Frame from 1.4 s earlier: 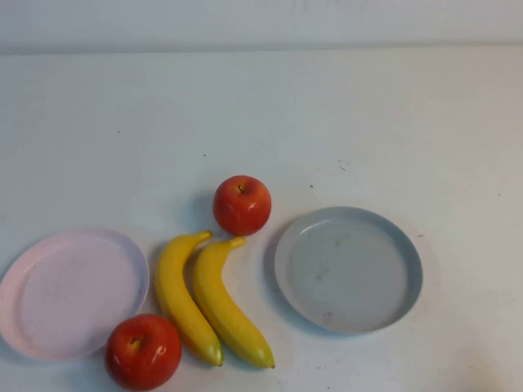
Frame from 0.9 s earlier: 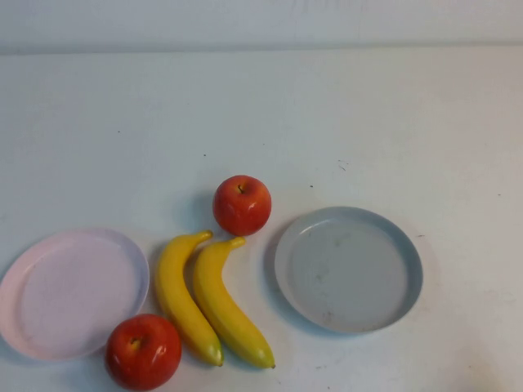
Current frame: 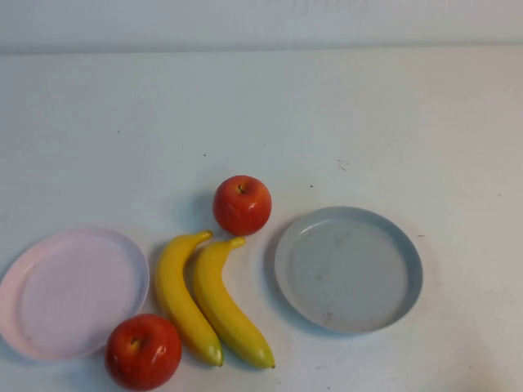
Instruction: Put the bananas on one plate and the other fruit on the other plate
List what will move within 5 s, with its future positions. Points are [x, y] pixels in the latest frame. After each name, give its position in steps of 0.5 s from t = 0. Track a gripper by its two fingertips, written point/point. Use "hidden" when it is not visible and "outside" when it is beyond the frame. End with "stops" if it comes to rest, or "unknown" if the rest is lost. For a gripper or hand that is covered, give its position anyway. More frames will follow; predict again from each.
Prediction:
red apple: [143, 352] [143, 352] [143, 352] [143, 352] [143, 352] [146, 352] [149, 353] [152, 354] [154, 354] [153, 321] [84, 292]
robot's left gripper: outside outside [25, 340]/[25, 340] [134, 356]/[135, 356] [117, 303]/[166, 338] [121, 311]/[166, 350] [110, 308]/[155, 346] [125, 329]/[169, 369] [128, 331]/[168, 365] [124, 300]/[167, 332] [55, 274]/[104, 290]

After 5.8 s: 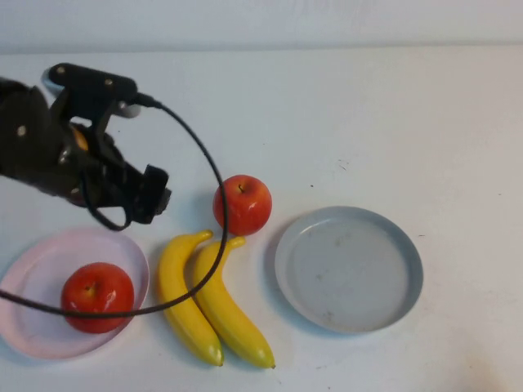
red apple: [97, 297] [98, 296] [99, 295] [99, 296] [99, 296] [99, 296] [99, 296] [102, 294] [102, 292] [104, 293] [108, 294]
red-yellow apple: [242, 205] [242, 205] [242, 205] [234, 202] [214, 195] [194, 188] [74, 241] [26, 284] [25, 288] [29, 304] [42, 295]
robot's left gripper: [102, 186]/[158, 205] [206, 167]/[253, 187] [224, 182]/[269, 199] [224, 187]/[267, 206] [227, 186]/[266, 204] [194, 157]/[237, 176] [7, 219]/[66, 228] outside/[40, 275] outside/[55, 275] outside/[57, 268] outside/[53, 286]

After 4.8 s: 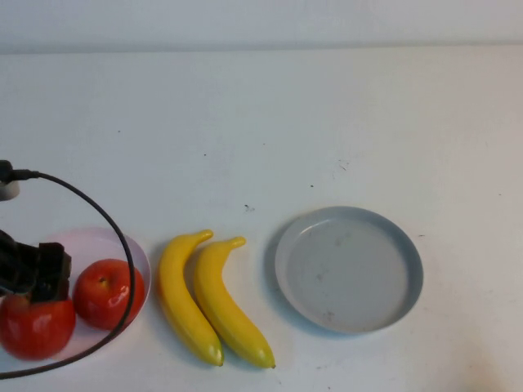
red-yellow apple: [37, 323] [49, 252] [93, 240] [74, 240] [31, 265] [36, 272] [53, 258] [49, 261] [31, 270] stops
robot's left gripper: outside/[58, 291] outside/[53, 278] outside outside outside outside outside outside stops

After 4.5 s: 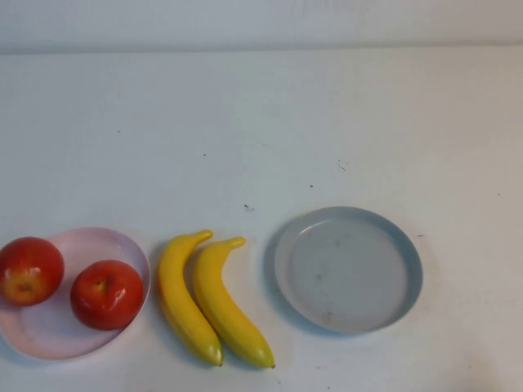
yellow banana: [226, 303] [226, 303] [226, 303] [226, 303] [226, 303] [226, 303] [252, 287] [295, 259] [336, 244] [362, 269] [363, 273]
robot's right gripper: outside outside outside outside [380, 285]/[380, 285] [234, 341]/[255, 319] [218, 323]/[238, 304] [220, 299]/[242, 283] [324, 257]/[350, 251] [343, 281]/[368, 276] [298, 269]/[334, 257]

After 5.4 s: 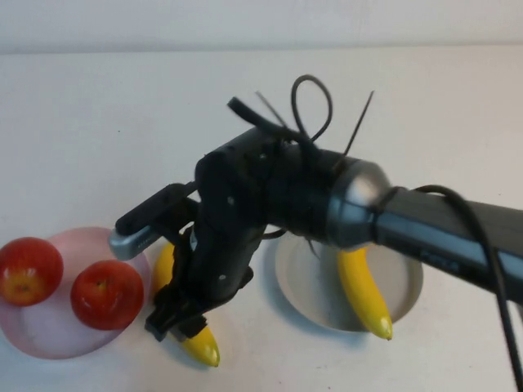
red apple: [107, 295] [96, 298] [90, 300] stops
yellow banana: [181, 297] [180, 296] [200, 291] [253, 280] [306, 268] [328, 264] stops
pink plate: [74, 294] [66, 296] [61, 296] stops
robot's right gripper: [181, 329]/[209, 302] [171, 346]/[197, 320] [204, 309]/[226, 293] [299, 271]/[324, 261] [301, 284]/[331, 274] [310, 250]/[322, 245] [380, 227]/[383, 226] [406, 242]/[406, 242] outside outside outside

